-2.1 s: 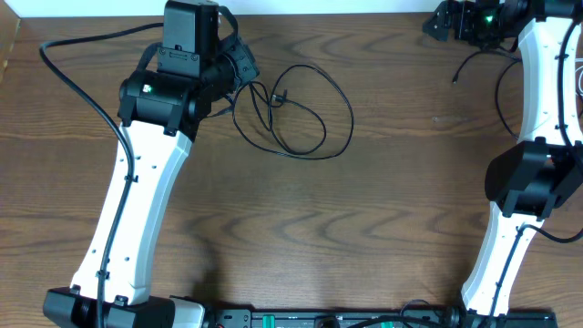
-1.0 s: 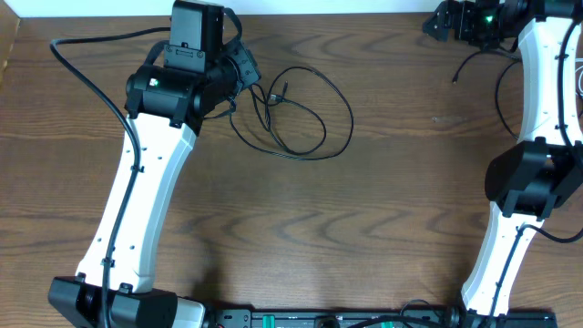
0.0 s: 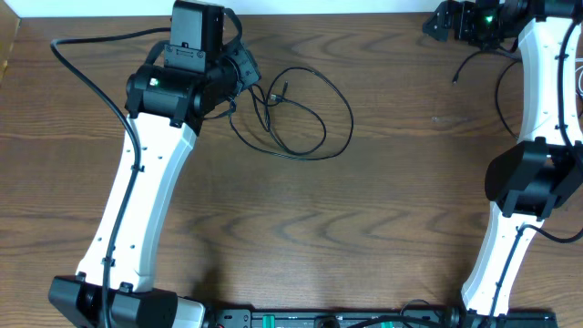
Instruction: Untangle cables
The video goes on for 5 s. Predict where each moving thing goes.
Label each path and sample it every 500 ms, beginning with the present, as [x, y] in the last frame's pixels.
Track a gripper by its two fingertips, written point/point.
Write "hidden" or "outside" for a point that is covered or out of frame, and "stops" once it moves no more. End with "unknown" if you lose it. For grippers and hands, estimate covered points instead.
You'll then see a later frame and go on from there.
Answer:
long black cable: [288, 115] [276, 122] [276, 122] [276, 122] [276, 122] [276, 122] [276, 122] [276, 122] [276, 122] [317, 116] [421, 102]
robot's left gripper: [246, 68]/[248, 67] [242, 84]/[264, 76] [244, 94]/[270, 86] [242, 92]/[272, 87] [242, 91]/[272, 86] [219, 84]/[249, 76] [186, 94]/[214, 81] [164, 101]/[191, 86] [158, 102]/[185, 86] [153, 106]/[191, 84] [153, 107]/[191, 85]
robot's right gripper: [423, 27]/[458, 34] [409, 34]/[444, 39] [396, 48]/[436, 48] [397, 50]/[437, 51] [397, 50]/[437, 51] [396, 49]/[436, 51] [348, 52]/[365, 52] [267, 127]/[288, 118] [259, 139]/[277, 133] [278, 139]/[278, 139] [410, 102]/[410, 102]

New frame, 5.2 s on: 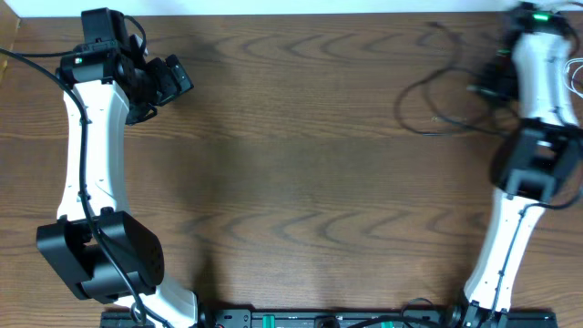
long black cable: [463, 96] [506, 110] [523, 116] stops
short black cable: [539, 95] [558, 113] [565, 120] hidden hidden [565, 120] stops
robot's left gripper: [153, 107]/[191, 85] [152, 105]/[190, 83] [152, 105]/[190, 83] [152, 105]/[190, 83] [152, 105]/[190, 83] [152, 105]/[190, 83] [152, 105]/[190, 83] [152, 105]/[190, 83] [145, 103]/[185, 81] [155, 117]/[202, 107] [174, 188]/[217, 183]
robot's right gripper: [494, 105]/[494, 105] [544, 84]/[574, 103] [460, 36]/[516, 33] [457, 49]/[514, 43] [452, 64]/[513, 44] [434, 169]/[490, 154] [424, 189]/[477, 176] stops

